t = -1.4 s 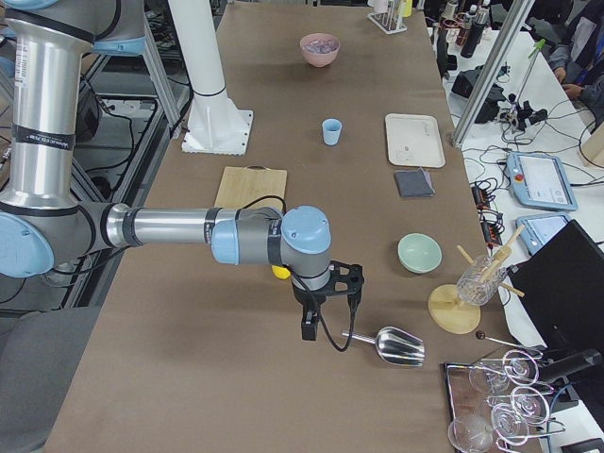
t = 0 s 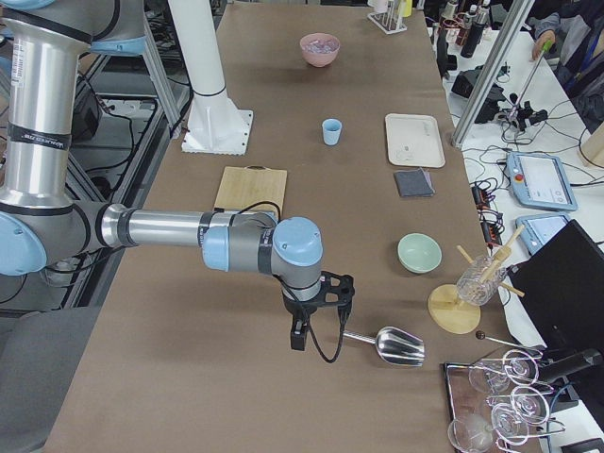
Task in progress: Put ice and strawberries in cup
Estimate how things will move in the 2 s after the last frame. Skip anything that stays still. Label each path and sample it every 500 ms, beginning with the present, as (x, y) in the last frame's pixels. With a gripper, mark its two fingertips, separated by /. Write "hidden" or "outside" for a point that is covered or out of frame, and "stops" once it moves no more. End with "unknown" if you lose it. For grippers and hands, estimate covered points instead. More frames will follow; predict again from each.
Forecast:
robot's right gripper: (307, 309)/(302, 344) (310, 304)/(306, 340) (313, 300)/(311, 335) stops

